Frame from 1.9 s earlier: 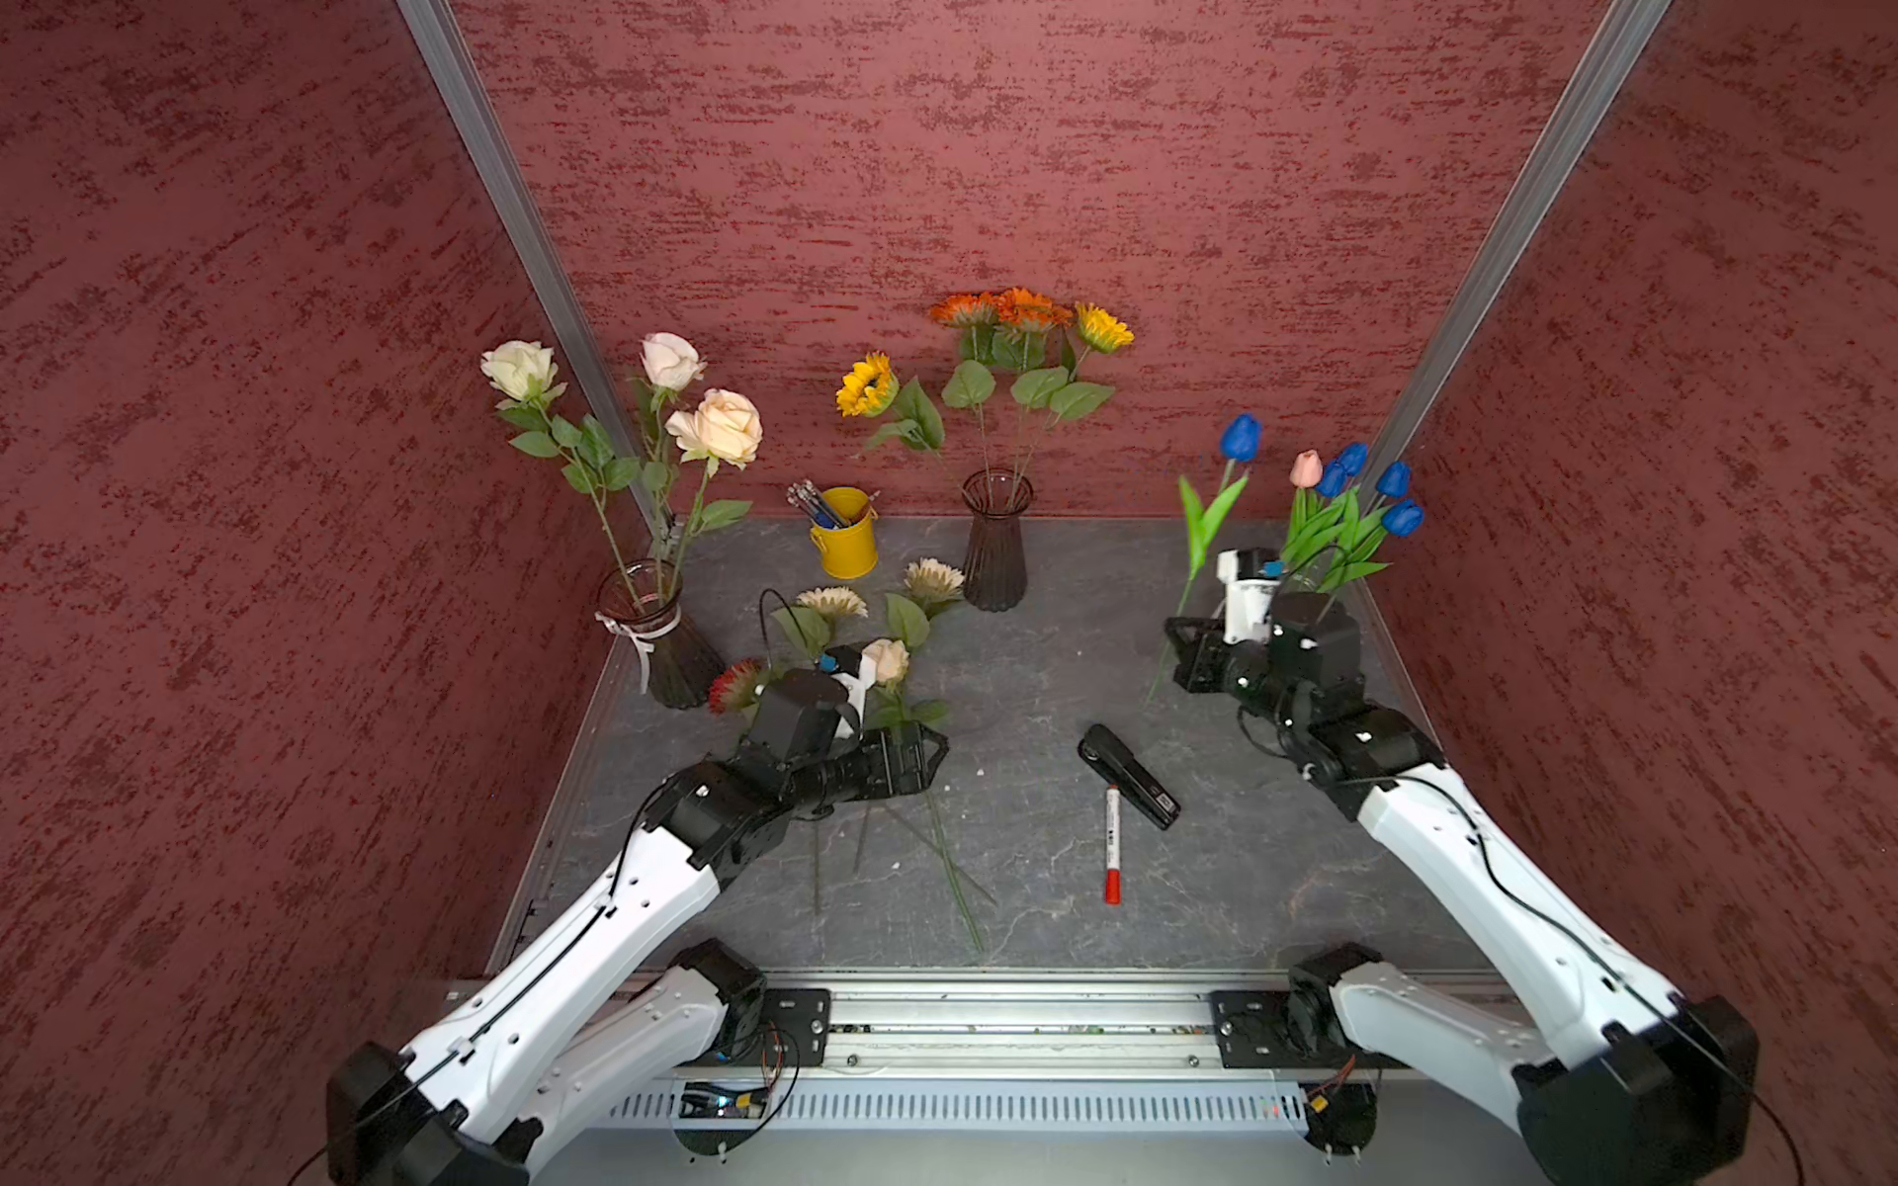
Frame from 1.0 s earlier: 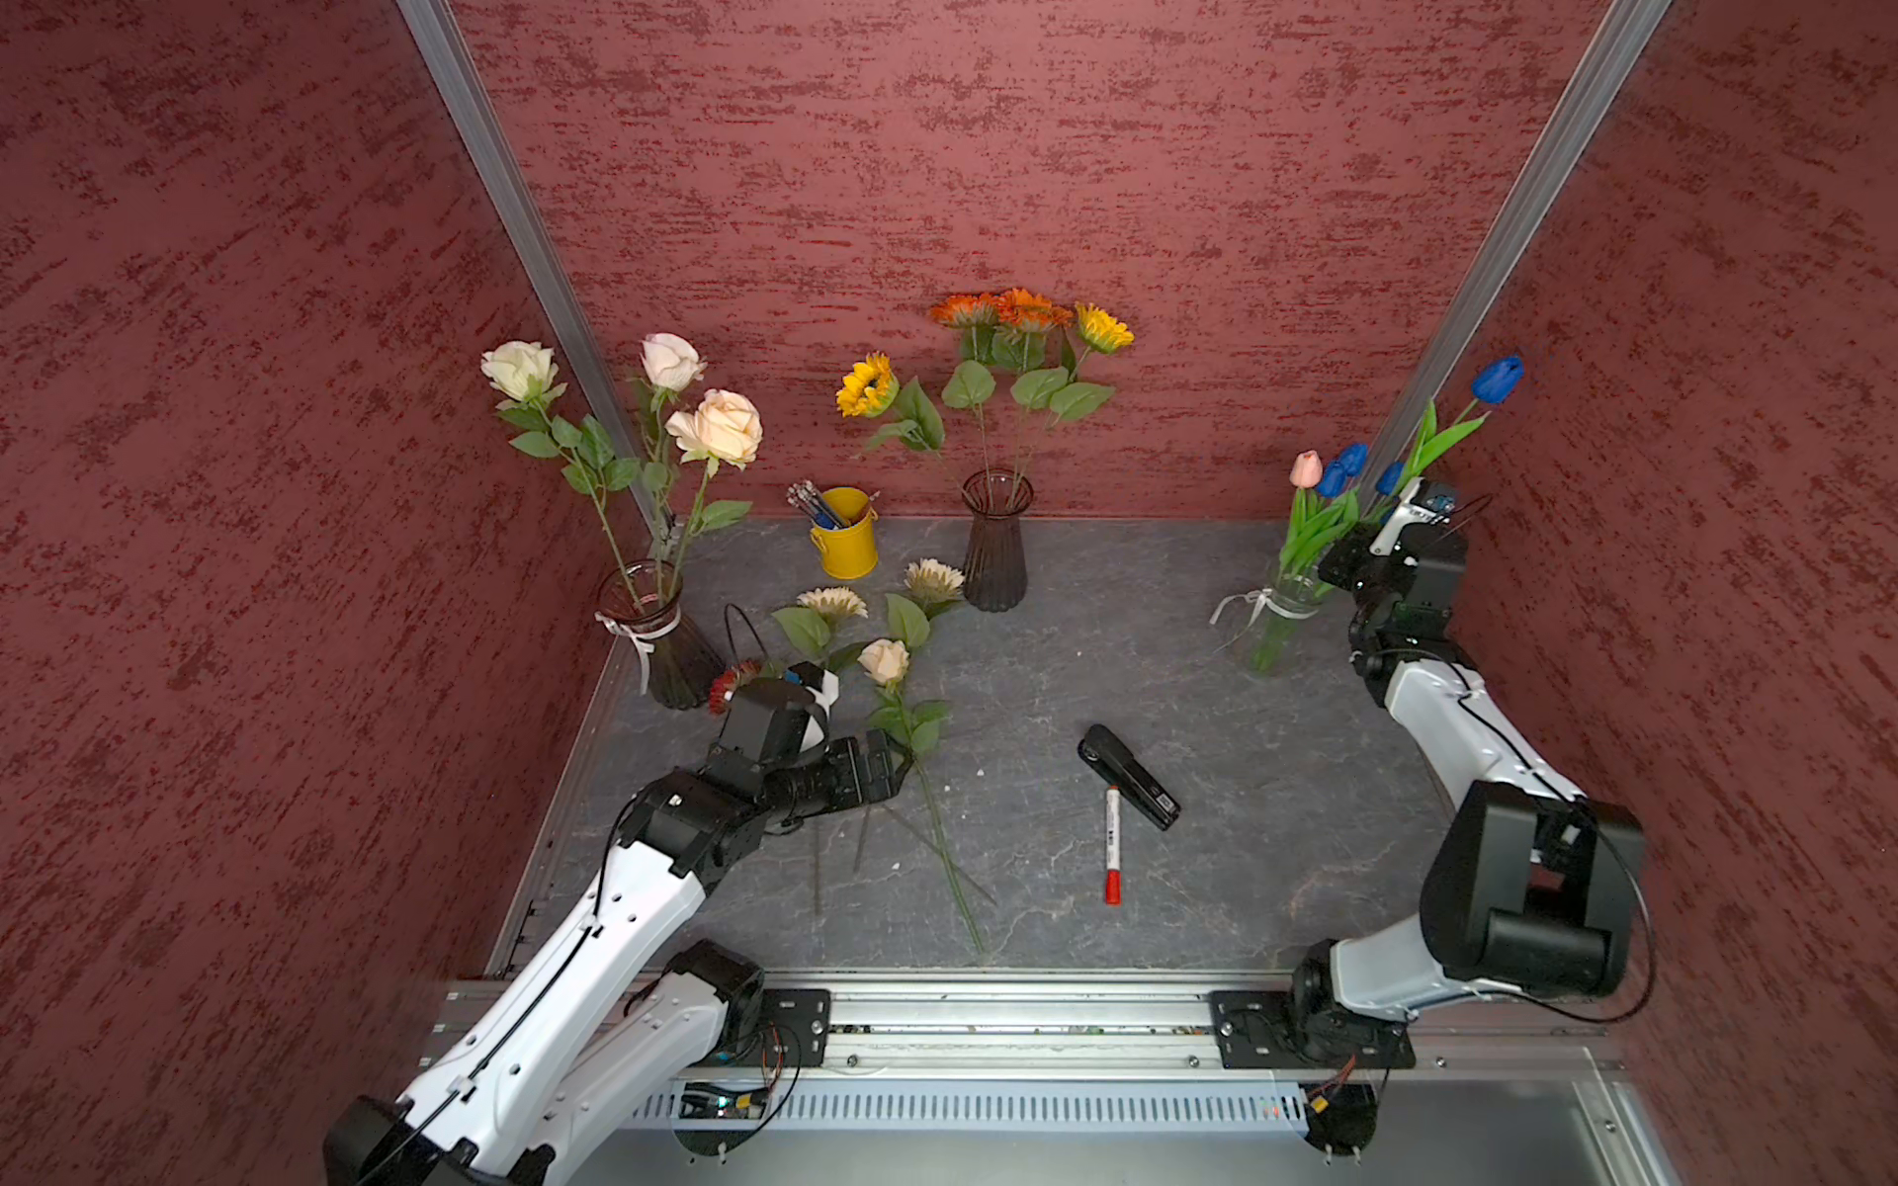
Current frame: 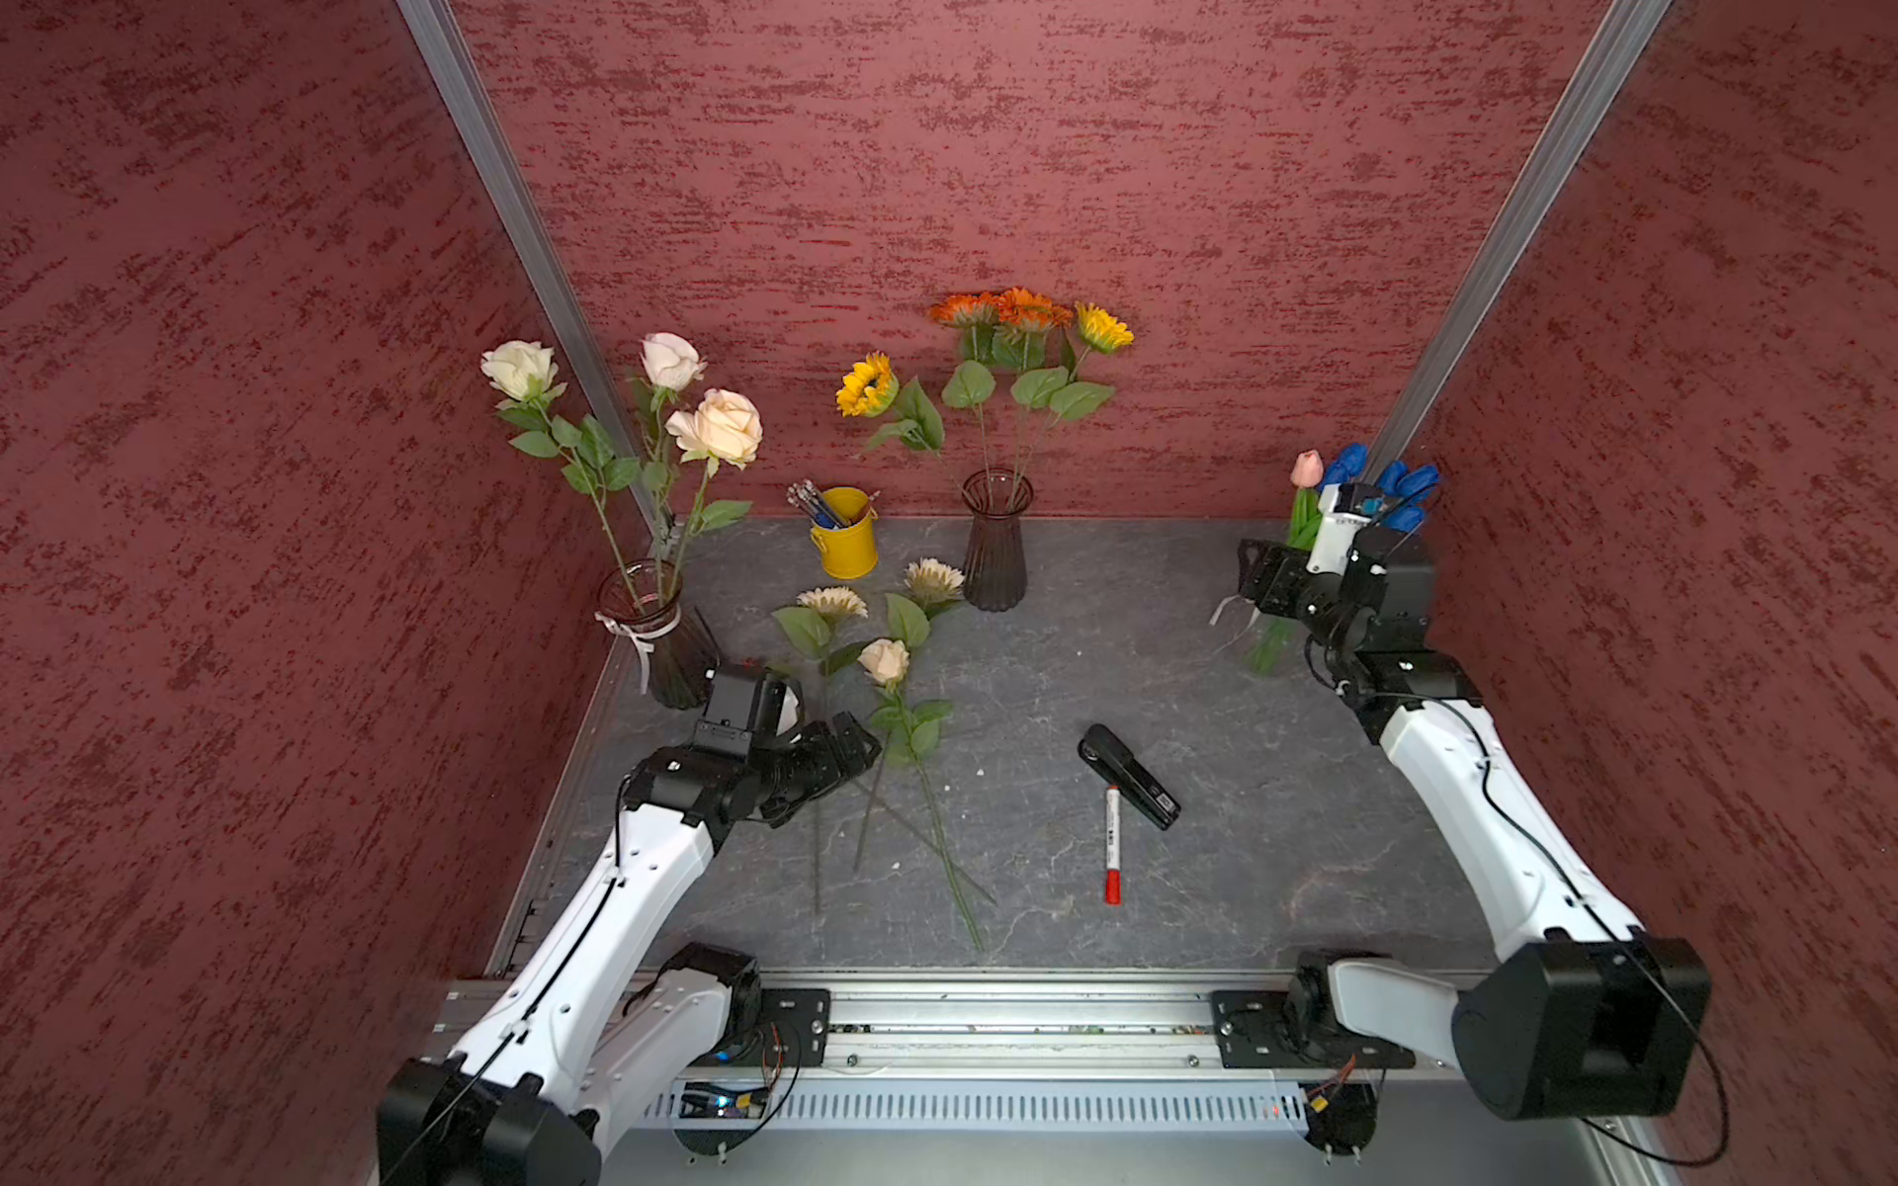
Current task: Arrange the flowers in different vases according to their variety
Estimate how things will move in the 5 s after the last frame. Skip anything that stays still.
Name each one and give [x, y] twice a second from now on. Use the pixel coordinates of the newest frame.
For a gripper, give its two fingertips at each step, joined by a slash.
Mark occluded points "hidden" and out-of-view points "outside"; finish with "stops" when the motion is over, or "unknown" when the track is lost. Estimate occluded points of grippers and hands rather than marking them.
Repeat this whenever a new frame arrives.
cream sunflower: [819, 723] [819, 723] [819, 723] [819, 723] [819, 723] [819, 723] [839, 710] [875, 690] [907, 711] [815, 566] [860, 514]
robot's left gripper: [819, 785]/[878, 748] [803, 818]/[853, 790] [801, 804]/[836, 789] [816, 752]/[840, 743] [817, 722]/[830, 720] [823, 719]/[837, 718] [828, 721]/[830, 721] [869, 698]/[870, 698] [914, 729]/[916, 730] [808, 611]/[811, 611] [850, 592]/[852, 592]
robot's right gripper: [1243, 544]/[1297, 557] [1178, 590]/[1232, 596] [1167, 600]/[1218, 605] [1172, 604]/[1223, 609] [1173, 606]/[1225, 612] [1177, 612]/[1228, 618] [1178, 613]/[1230, 619] [1180, 611]/[1233, 617] [1180, 617]/[1232, 624] stops

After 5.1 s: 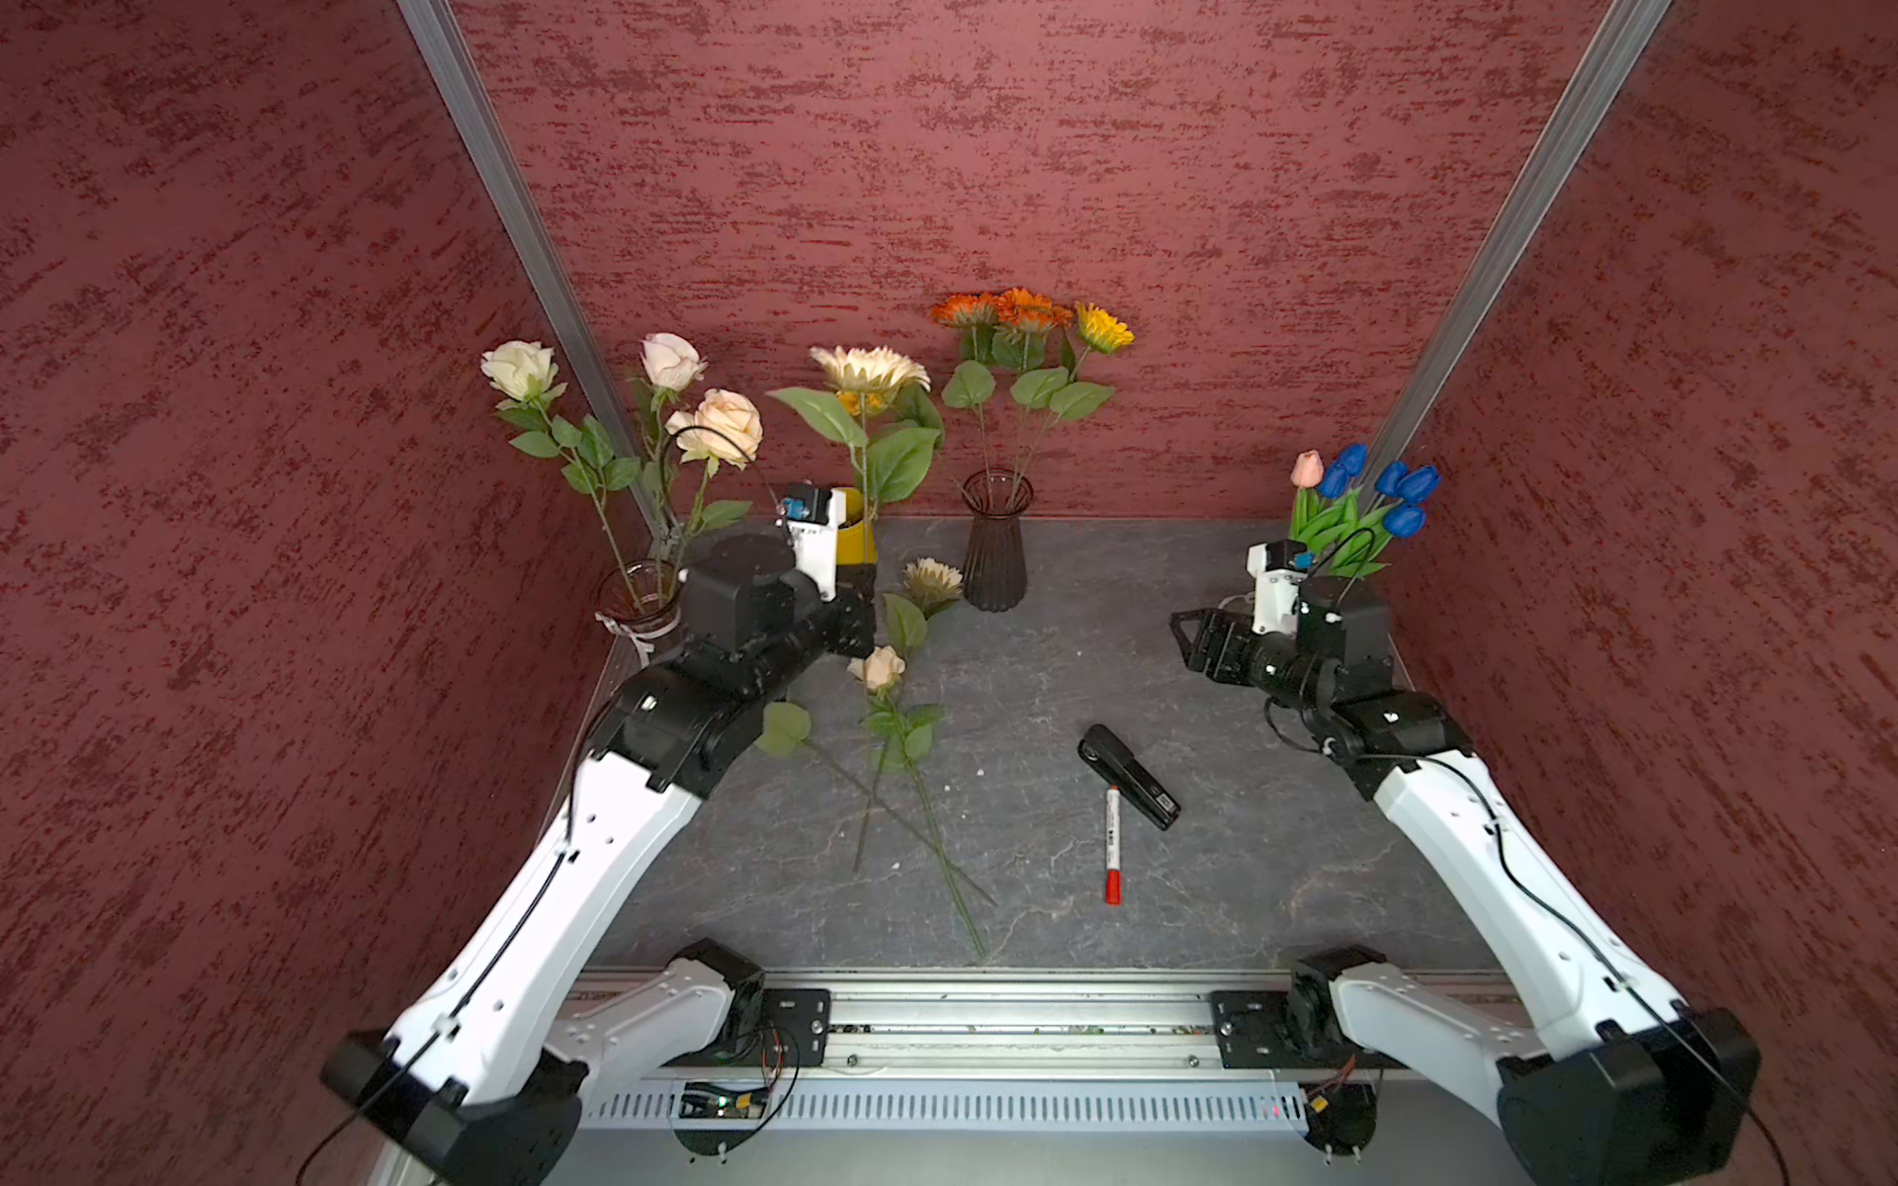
cream sunflower: [866, 507] [973, 311] [1008, 274] [1017, 375] [1040, 448] [1057, 455] stops
pale peach rose: [916, 780] [916, 780] [916, 780] [916, 780] [916, 780] [916, 780] [916, 780] [916, 780] [916, 780] [916, 783] [943, 718]
robot's left gripper: [868, 568]/[870, 569] [970, 363]/[972, 364] [1014, 300]/[1016, 300] [1007, 401]/[1009, 401] [962, 471]/[1035, 485] [872, 603]/[950, 605] [774, 750]/[850, 724] [764, 784]/[832, 744] [767, 788]/[834, 748] stops
robot's right gripper: [1171, 620]/[1220, 627] [1174, 623]/[1223, 631] [1176, 634]/[1226, 642] [1172, 634]/[1221, 643] [1165, 635]/[1215, 643] [1051, 711]/[1098, 708] [900, 778]/[944, 761] [909, 789]/[945, 772] [907, 792]/[934, 779] [926, 788]/[928, 786] [954, 734]/[957, 732]

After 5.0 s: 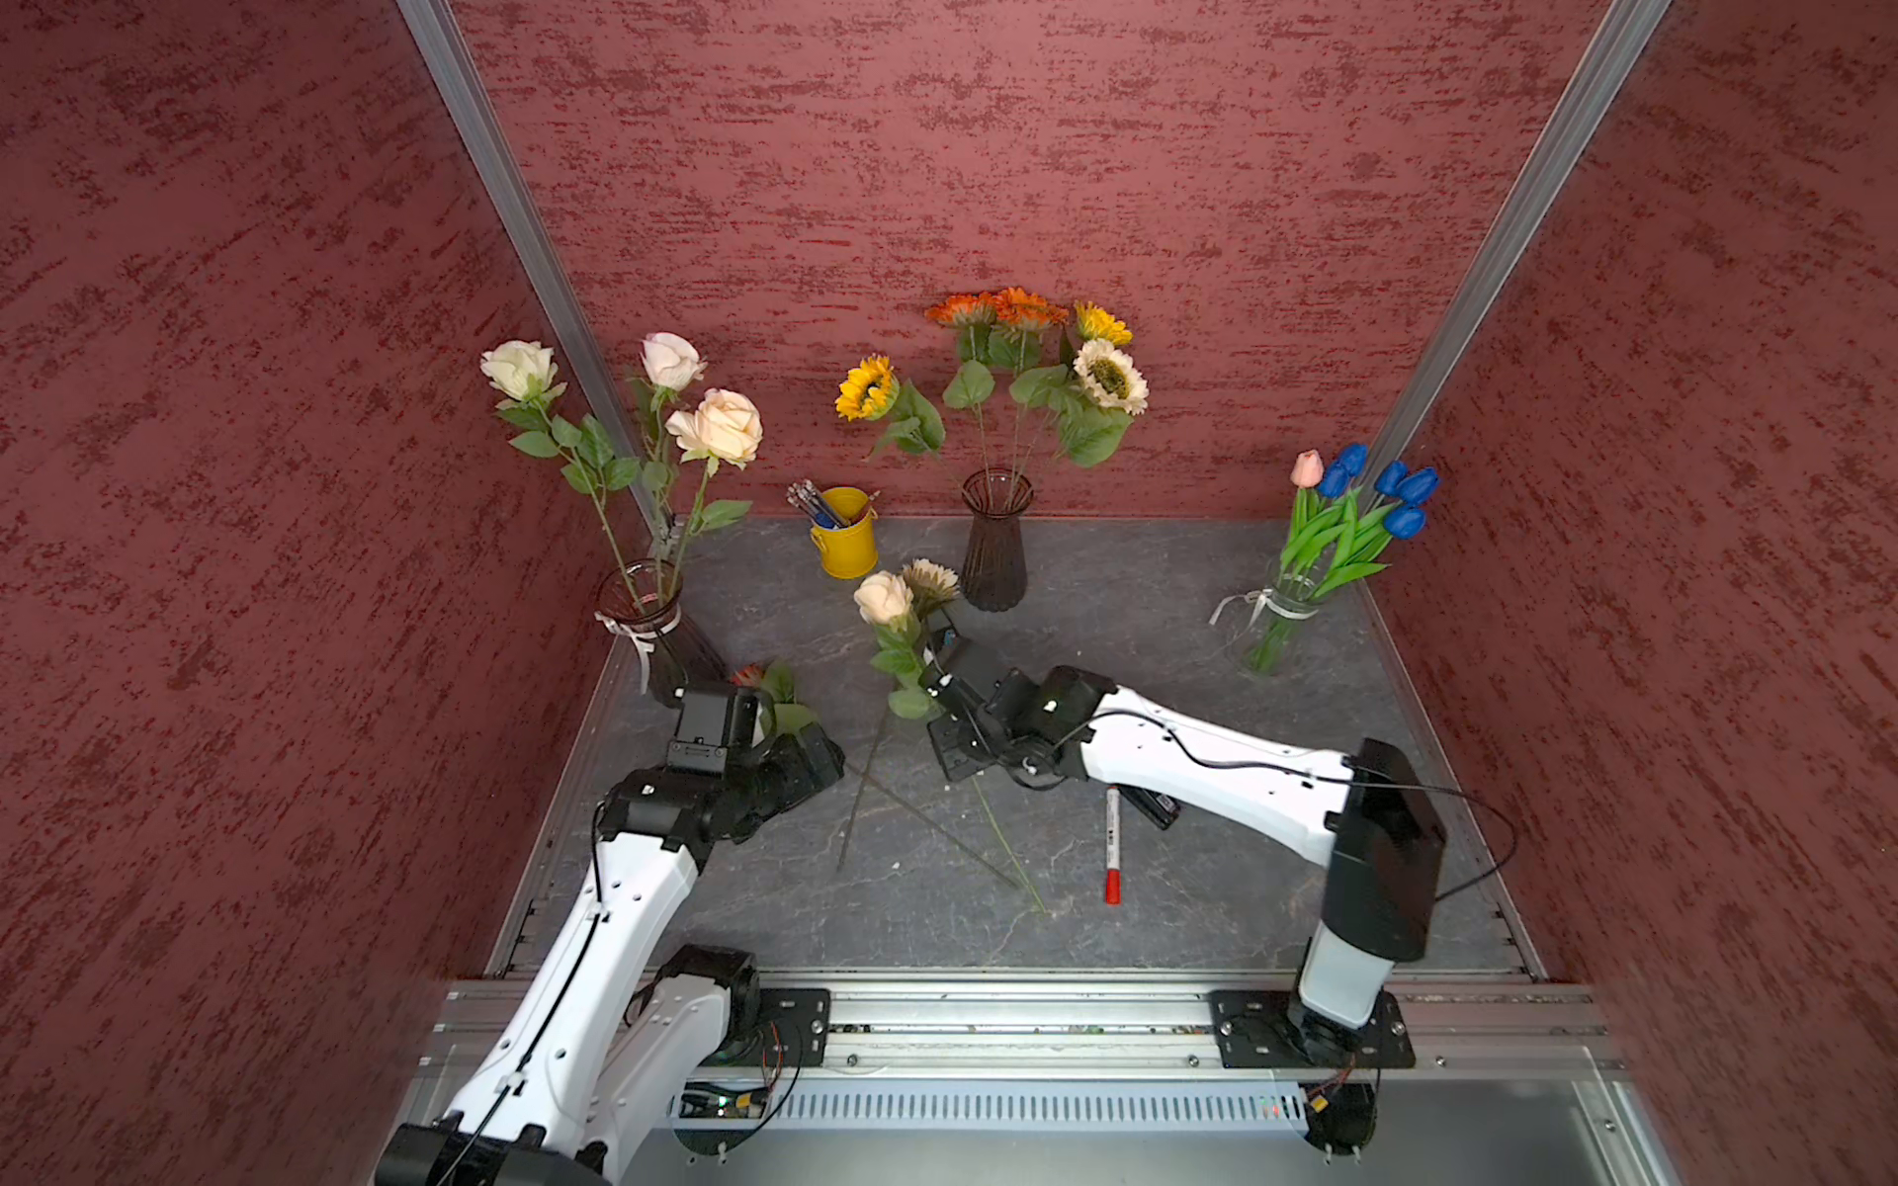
pale peach rose: [943, 718] [886, 522] [818, 461] [748, 432] [731, 414] [793, 411] [873, 451] [942, 519] [949, 535] [953, 554] [819, 535]
robot's left gripper: [777, 797]/[841, 756] [833, 800]/[897, 767] [878, 839]/[941, 807] [859, 881]/[915, 836] [841, 893]/[895, 844] [818, 832]/[879, 787] [836, 774]/[897, 753] [921, 710]/[974, 722] [949, 677]/[993, 691] [972, 664]/[979, 667] [910, 651]/[914, 652]
robot's right gripper: [954, 734]/[957, 732] [931, 597]/[934, 596] [747, 501]/[750, 498] [680, 491]/[682, 489] [706, 484]/[708, 481] [750, 511]/[752, 509] [904, 520]/[906, 518] [962, 589]/[964, 588] [955, 607]/[958, 606] [949, 626]/[965, 617] [976, 624]/[1017, 601]

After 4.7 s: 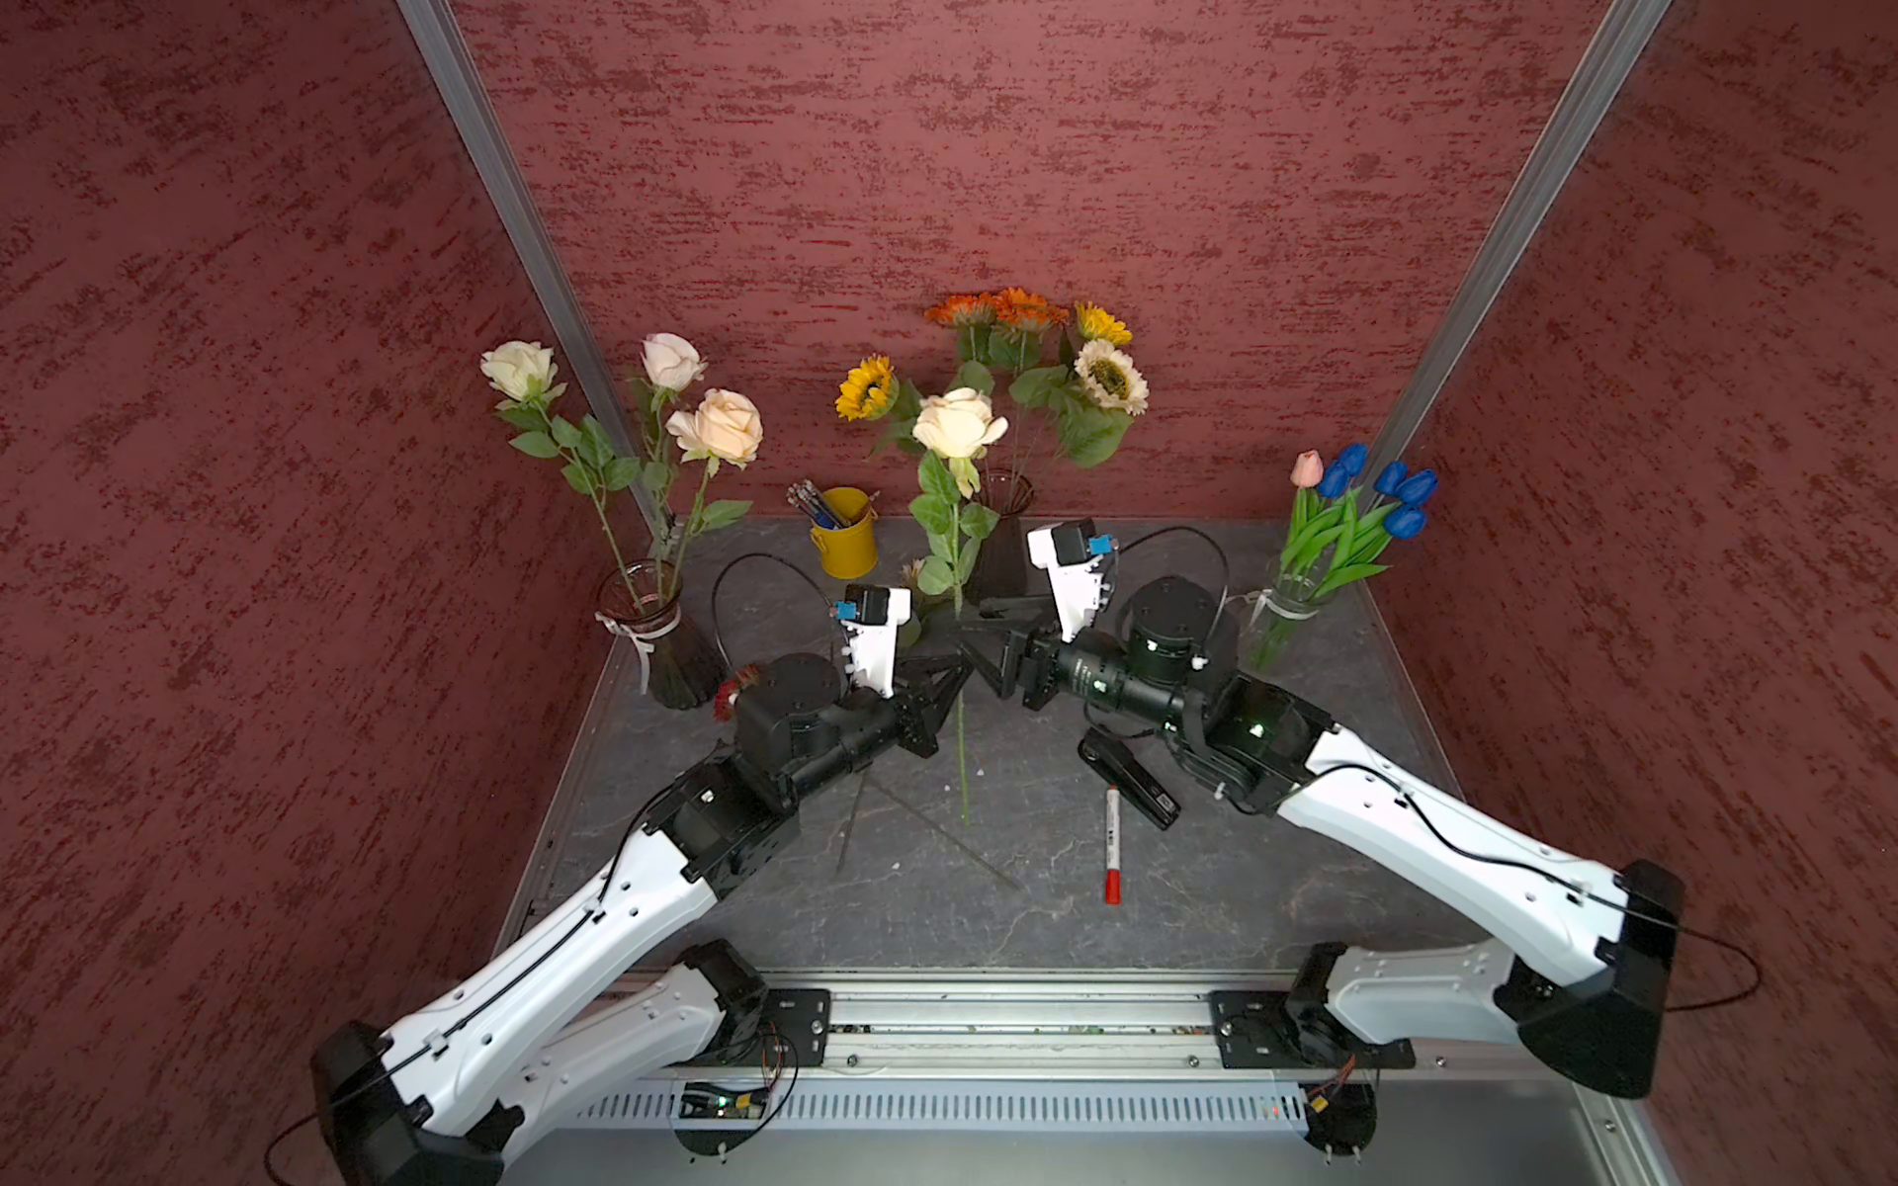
pale peach rose: [958, 563] [726, 516] [613, 405] [451, 351] [427, 364] [465, 381] [519, 394] [553, 466] [587, 537] stops
robot's left gripper: [968, 660]/[971, 661] [812, 640]/[816, 640] [643, 549]/[650, 549] [524, 477]/[530, 475] [533, 493]/[537, 491] [572, 461]/[575, 460] [573, 479]/[577, 478] [592, 558]/[663, 535] [627, 652]/[699, 613] [687, 736]/[748, 690] [716, 752]/[774, 707]
robot's right gripper: [950, 626]/[984, 608] [981, 642]/[1024, 619] [955, 662]/[998, 641] [935, 657]/[977, 639] [928, 636]/[965, 625] [921, 637]/[951, 631] [908, 633]/[936, 629] [886, 686]/[925, 673] [852, 786]/[882, 763] [835, 766]/[862, 742] [830, 772]/[853, 749]

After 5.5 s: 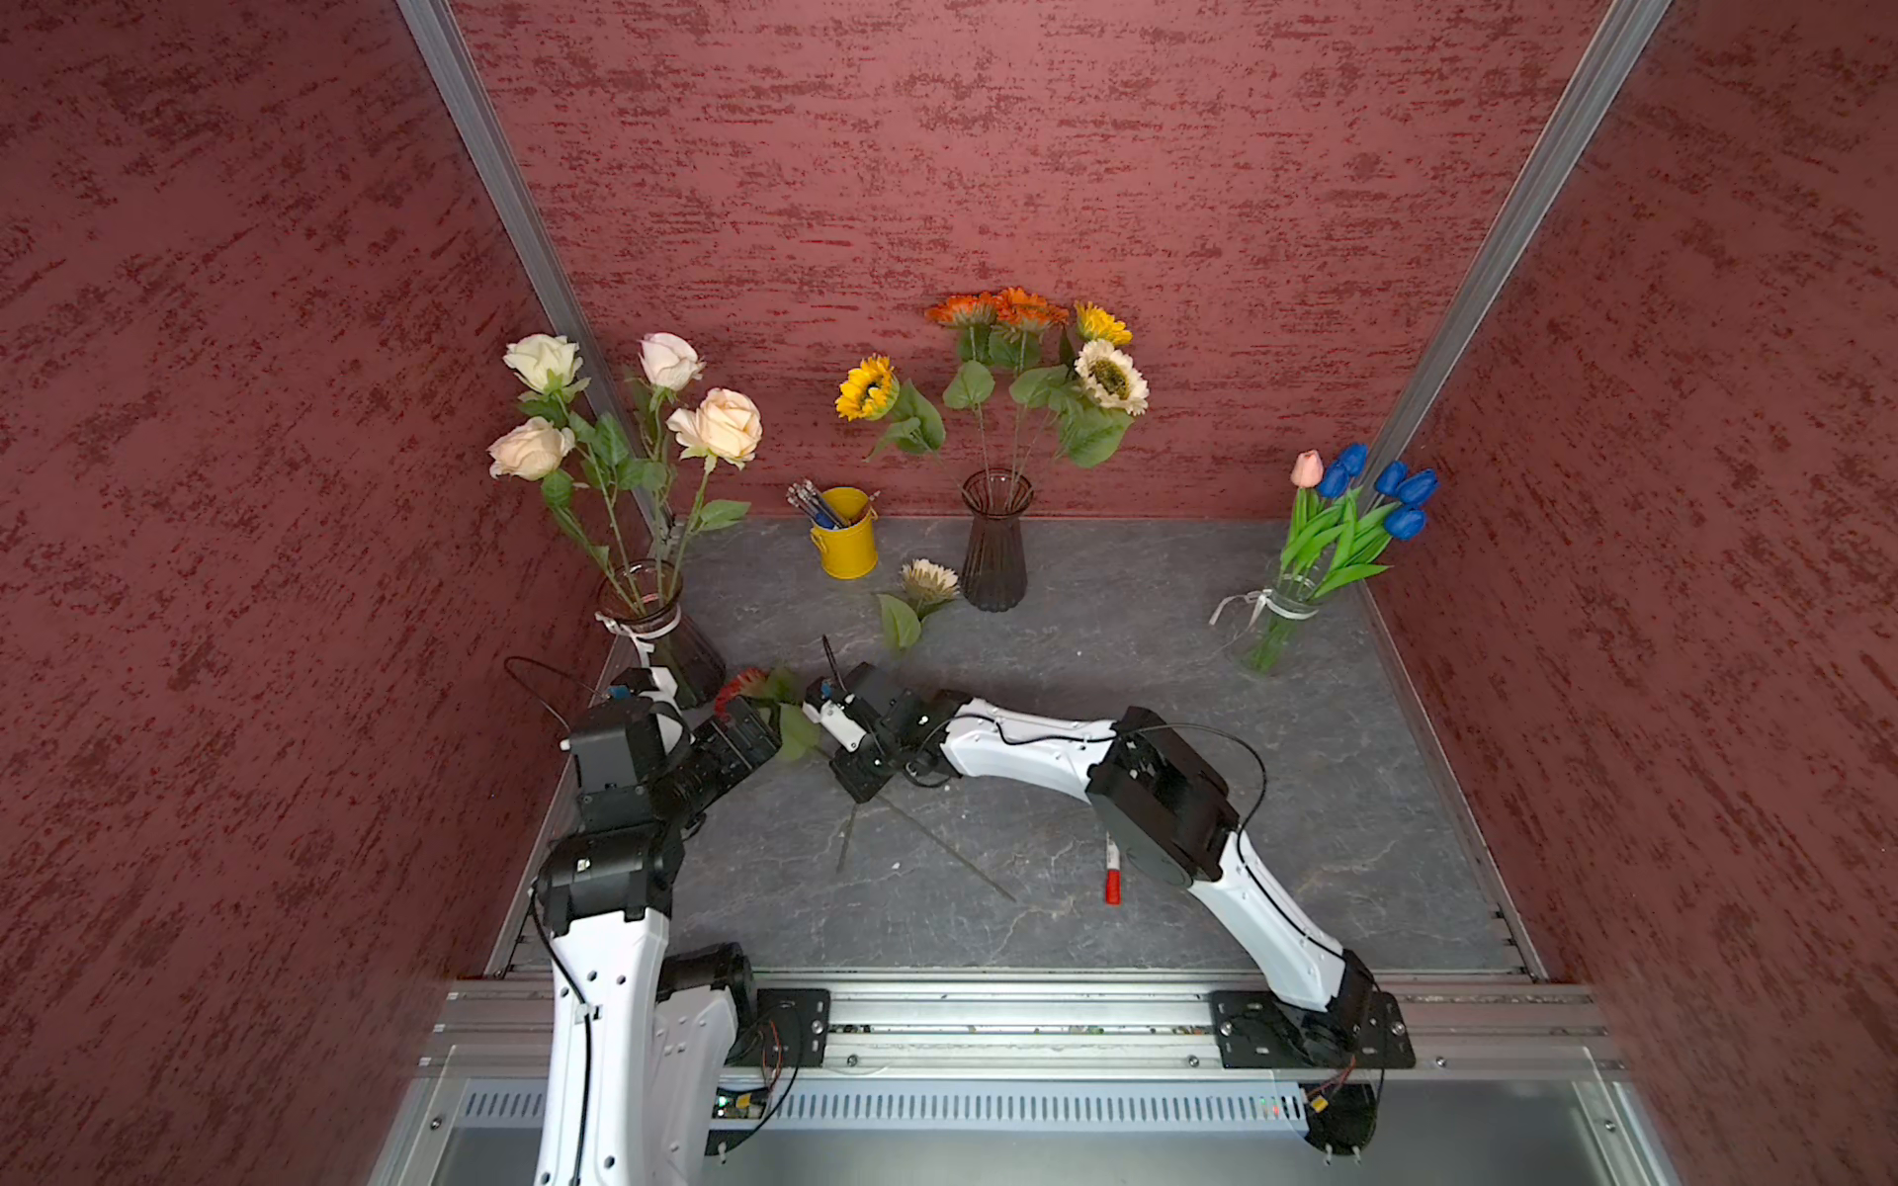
red sunflower: [845, 768] [875, 714] [983, 613] [1001, 396] [1002, 307] [1005, 277] [1002, 330] [998, 383] [994, 416] stops
robot's left gripper: [718, 751]/[776, 706] [715, 739]/[773, 693] [723, 746]/[778, 701] [753, 758]/[805, 715] [784, 757]/[840, 717] [799, 747]/[853, 708] [809, 742]/[863, 705] [810, 744]/[865, 707] [827, 750]/[885, 718] [851, 707]/[914, 699] [877, 687]/[921, 689]
robot's right gripper: [841, 771]/[844, 769] [879, 747]/[882, 745] [989, 647]/[992, 645] [1018, 443]/[1021, 442] [962, 308]/[966, 307] [1009, 308]/[1013, 307] [1021, 294]/[1025, 293] [1013, 330]/[1016, 330] [948, 433]/[1001, 421] [993, 450]/[1061, 437] [1037, 547]/[1101, 535]

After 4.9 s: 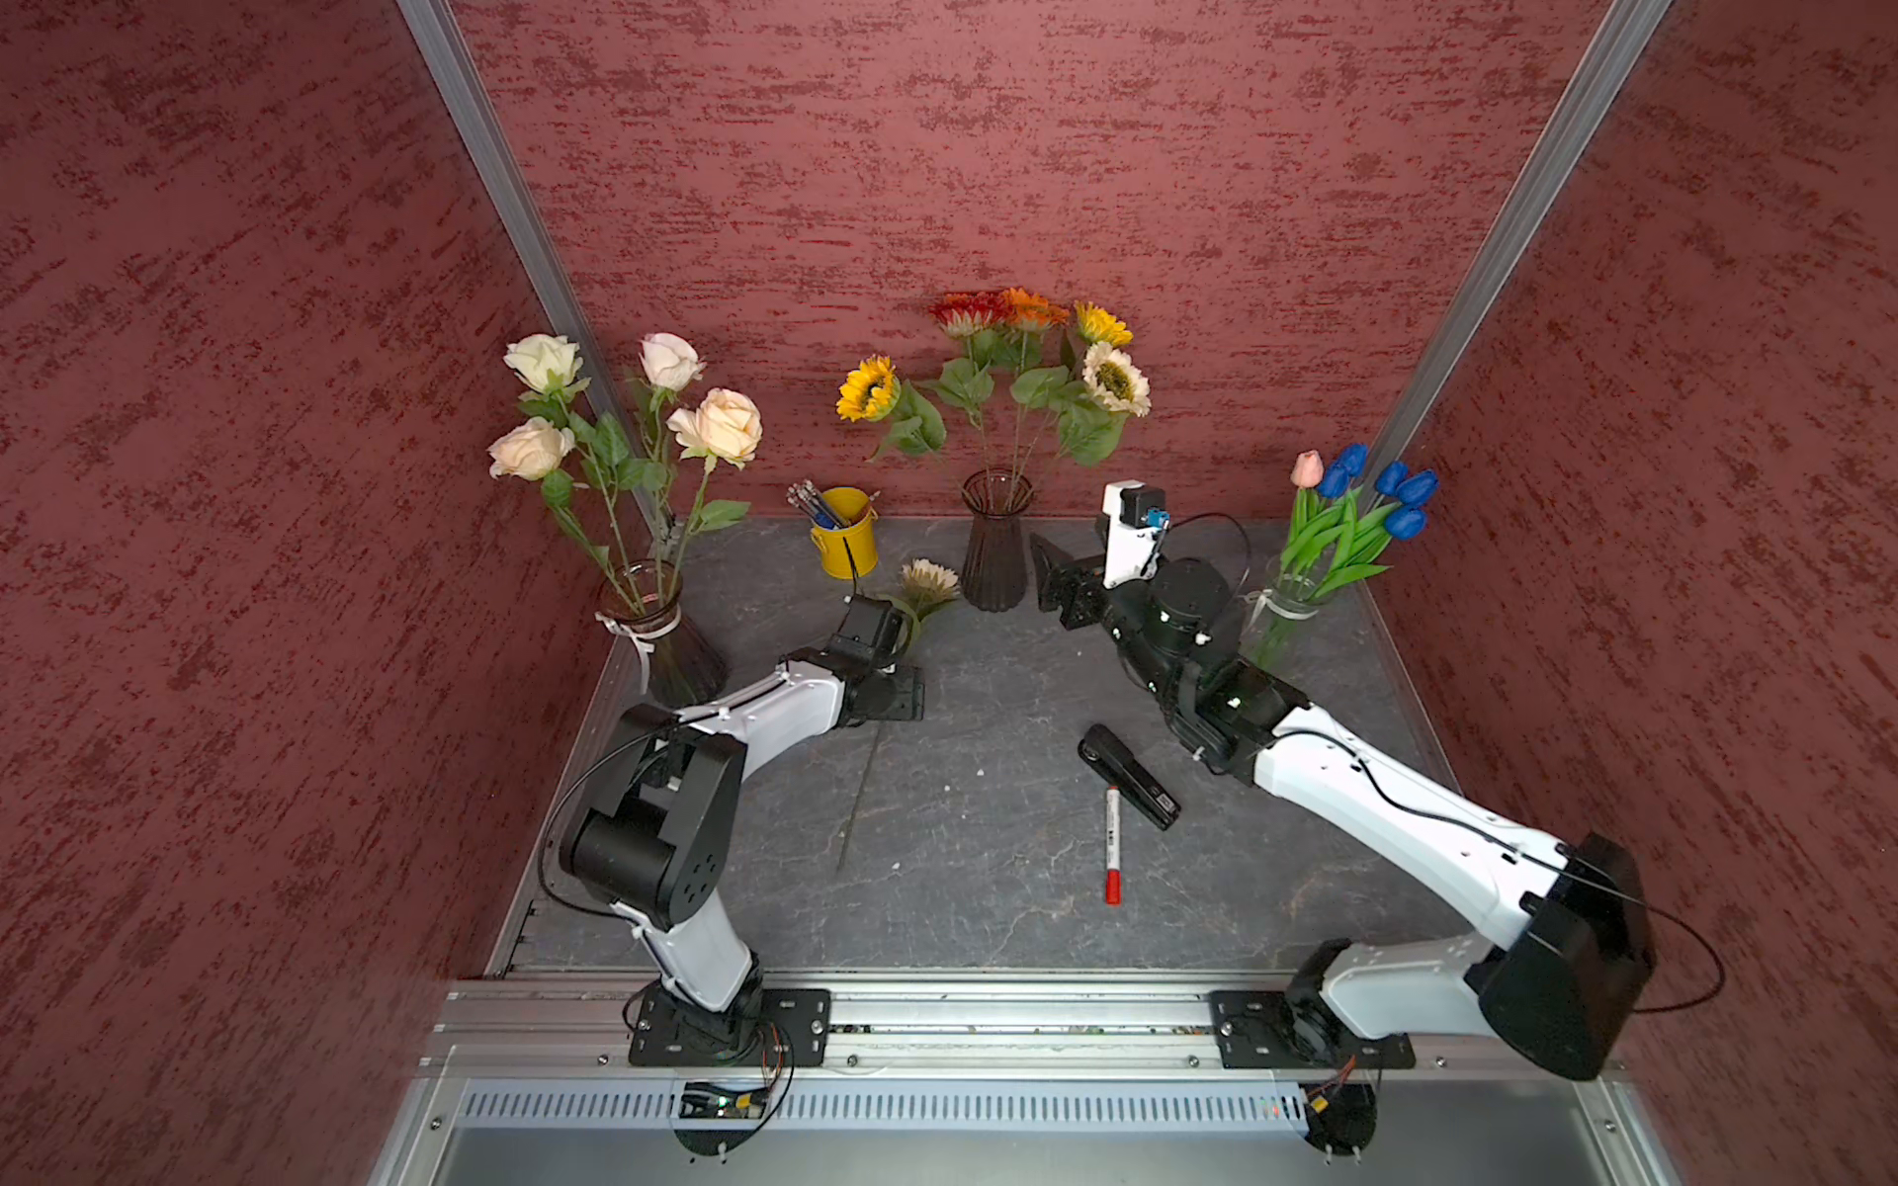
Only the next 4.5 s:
cream sunflower: [893, 691] [893, 691] [892, 698] [890, 705] [906, 709] [941, 635] [942, 457] [932, 370] [957, 405] [982, 441]
robot's left gripper: [870, 695]/[918, 696] [892, 676]/[912, 678] [894, 679]/[910, 681] [898, 686]/[901, 686] [902, 707]/[906, 707] [933, 662]/[936, 663] [950, 489]/[954, 490] [936, 338]/[940, 338] [961, 319]/[965, 319] [977, 461]/[1032, 469]
robot's right gripper: [1034, 537]/[1098, 525] [1047, 568]/[1110, 556] [1059, 581]/[1123, 570] [1080, 588]/[1144, 579] [1089, 631]/[1150, 625] [1112, 683]/[1176, 678] [1109, 696]/[1175, 692] [1104, 683]/[1172, 683] [1113, 662]/[1178, 667] [1112, 652]/[1175, 658]

